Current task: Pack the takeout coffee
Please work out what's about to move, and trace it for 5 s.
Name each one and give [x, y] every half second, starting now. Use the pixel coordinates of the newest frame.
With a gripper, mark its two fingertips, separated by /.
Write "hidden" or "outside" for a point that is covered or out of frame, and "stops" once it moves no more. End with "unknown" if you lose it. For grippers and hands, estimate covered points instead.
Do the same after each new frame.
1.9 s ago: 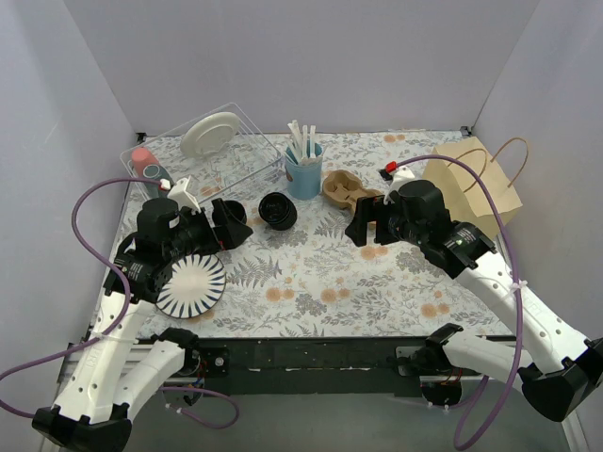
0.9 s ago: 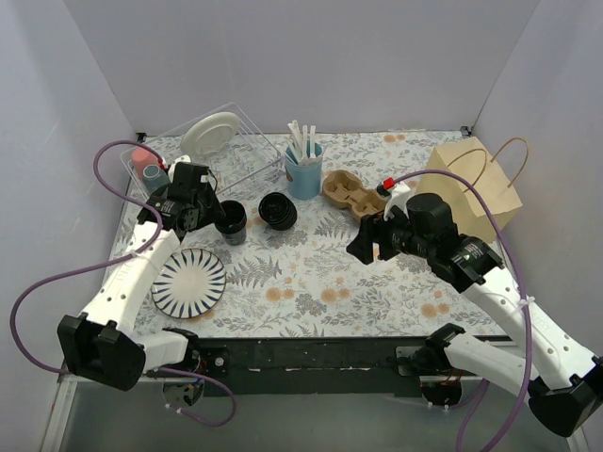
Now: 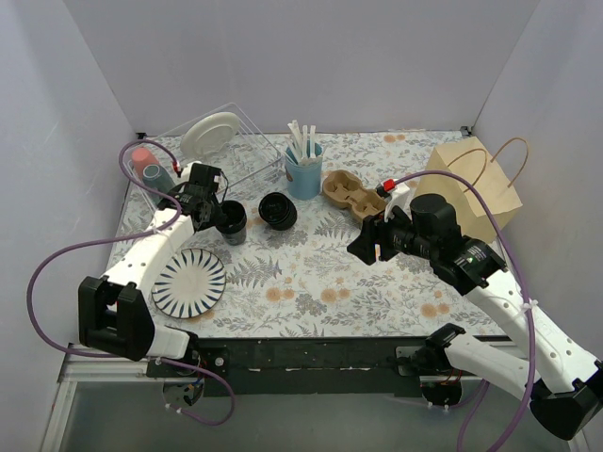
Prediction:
translucent dark coffee cup: [231, 220] [231, 220] [230, 220] [230, 220] [231, 217] [228, 204] [252, 196] [299, 243] [315, 266] [322, 277] [322, 279]
robot's left gripper: [206, 222]/[214, 219] [208, 220]/[212, 219] [210, 219]/[212, 219] [212, 213]/[214, 213] [212, 211]/[215, 210] [209, 200]/[211, 198] [230, 182]/[232, 181] [283, 240]/[285, 239] [306, 261]/[308, 260] [304, 268]/[306, 268] [284, 234]/[302, 232]
robot's right gripper: [348, 246]/[364, 236] [348, 247]/[363, 237] [348, 247]/[363, 237] [347, 247]/[362, 237] [347, 247]/[362, 237] [347, 247]/[362, 237] [348, 246]/[363, 237] [363, 240]/[380, 232] [368, 244]/[386, 236] stops

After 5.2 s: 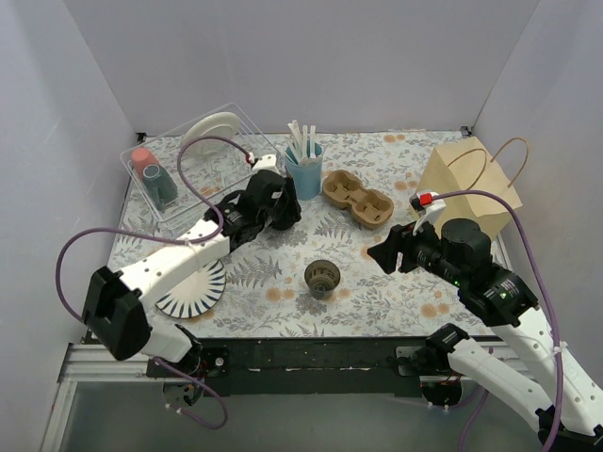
black coffee lid: hidden [275, 208] [275, 208] [275, 208] [289, 201] [307, 204] [323, 222] stops
robot's left gripper: [280, 210]/[298, 208] [277, 211]/[292, 211] [279, 210]/[289, 210] [283, 209]/[287, 209] [288, 205]/[292, 205] [317, 204]/[319, 205] [321, 228]/[321, 229] stops
robot's right gripper: [368, 248]/[386, 240] [367, 249]/[385, 240] [366, 249]/[384, 240] [367, 248]/[384, 239] [364, 247]/[382, 238] [353, 237]/[367, 231] [352, 223]/[358, 218] [344, 223]/[345, 220] [336, 222]/[337, 221] [335, 221]/[335, 220] [332, 222]/[332, 221]

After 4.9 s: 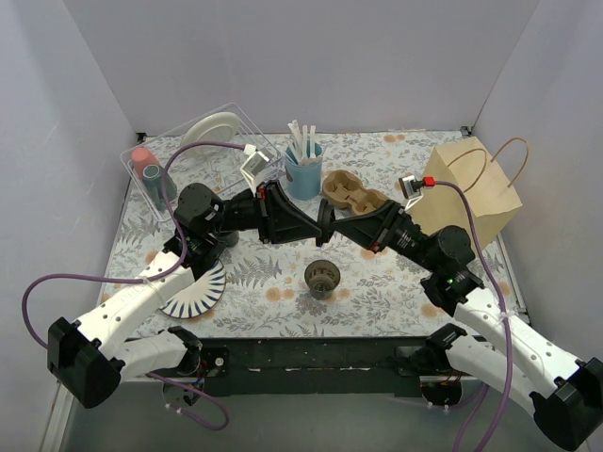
black coffee lid: [325, 222] [327, 222] [329, 231] [331, 259] [322, 275] stops
robot's left gripper: [322, 228]/[321, 230] [322, 222]/[322, 233] [288, 221]/[312, 226] [254, 240]/[284, 245] [250, 243]/[279, 250] [250, 243]/[279, 250] [250, 244]/[280, 251] [251, 244]/[281, 252] [275, 257]/[297, 260] [290, 269]/[312, 267] [300, 286]/[322, 282]
robot's right gripper: [333, 221]/[333, 220] [332, 224]/[332, 224] [349, 223]/[349, 223] [345, 251]/[345, 251] [334, 265]/[334, 265] [333, 264]/[333, 264] [331, 265]/[331, 265] [330, 267]/[333, 265] [331, 266]/[339, 262] [336, 267]/[345, 262] [342, 267]/[351, 262]

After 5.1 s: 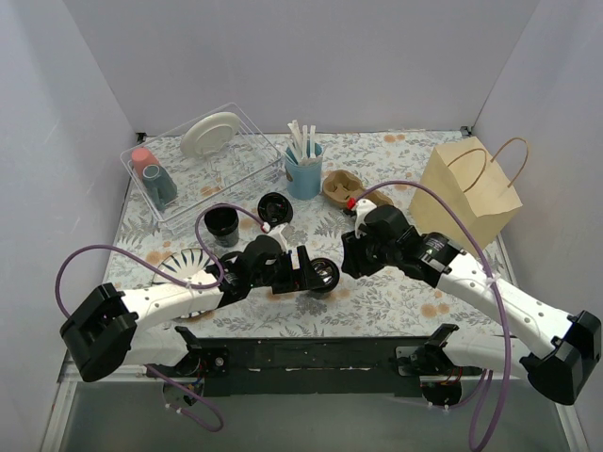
translucent dark coffee cup: [322, 278] [322, 276] [323, 275] [327, 274] [332, 273] [334, 272] [333, 271] [333, 270] [335, 270] stops
black coffee lid: [322, 274] [322, 272] [324, 271] [328, 270] [333, 269] [335, 268] [334, 268] [334, 266] [336, 266] stops
robot's left gripper: [301, 285]/[323, 282] [300, 277]/[323, 272] [303, 274]/[322, 269] [309, 271]/[323, 269] [316, 266]/[331, 268] [317, 266]/[333, 268] [319, 266]/[333, 268] [318, 264]/[331, 266] [322, 263]/[335, 266] stops
robot's right gripper: [342, 268]/[352, 262] [345, 270]/[354, 264] [343, 270]/[353, 265] [348, 256]/[358, 252] [346, 258]/[357, 254] [345, 262]/[356, 258] [343, 266]/[351, 264] [343, 265]/[350, 263] [353, 248]/[362, 246] [355, 262]/[360, 261] [353, 265]/[355, 264]

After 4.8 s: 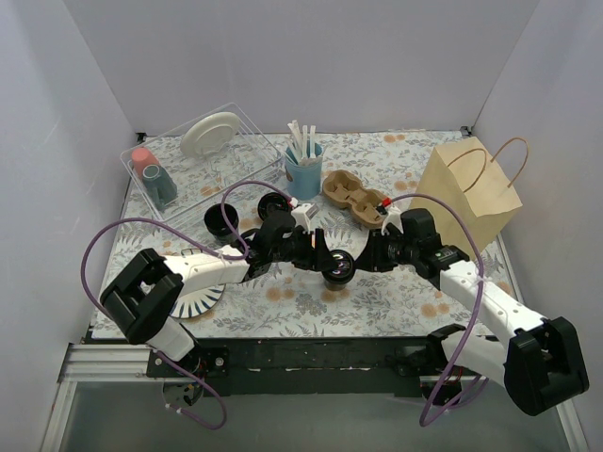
robot's left gripper: [323, 263]/[336, 265] [326, 260]/[337, 262] [332, 258]/[342, 262] [334, 257]/[343, 261] [332, 254]/[343, 259] [320, 256]/[339, 255] [324, 259]/[343, 258] [321, 257]/[337, 256] [314, 258]/[326, 257] [319, 260]/[328, 260] [322, 261]/[327, 260]
robot's right gripper: [353, 264]/[356, 264] [356, 265]/[358, 265] [356, 256]/[367, 254] [351, 260]/[361, 258] [351, 260]/[358, 259] [353, 259]/[361, 259] [354, 259]/[361, 260] [352, 259]/[360, 259] [351, 259]/[358, 259] stops

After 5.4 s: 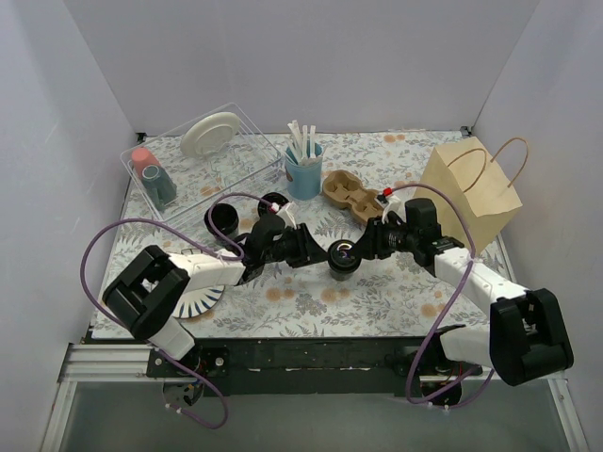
translucent dark coffee cup: [344, 260] [335, 262] [329, 264] [324, 269] [323, 269] [323, 269] [325, 270] [325, 270] [326, 271] [328, 270] [331, 268]
black coffee lid: [344, 256] [335, 258] [329, 260] [324, 264] [323, 265] [323, 265] [325, 266] [325, 266] [326, 267] [329, 266] [332, 265]
robot's left gripper: [324, 259]/[330, 257] [304, 255]/[316, 250] [298, 246]/[310, 245] [300, 260]/[309, 260] [302, 261]/[308, 261] [303, 262]/[307, 260] [285, 242]/[303, 236] [302, 271]/[320, 267] [307, 268]/[323, 263] [316, 263]/[327, 261] [316, 258]/[326, 259]
robot's right gripper: [348, 252]/[355, 250] [341, 252]/[346, 249] [333, 255]/[338, 252] [327, 259]/[331, 255] [327, 260]/[331, 256] [328, 260]/[332, 257] [332, 263]/[338, 261] [331, 262]/[338, 260] [333, 263]/[339, 263] [337, 266]/[347, 265] [354, 255]/[363, 254]

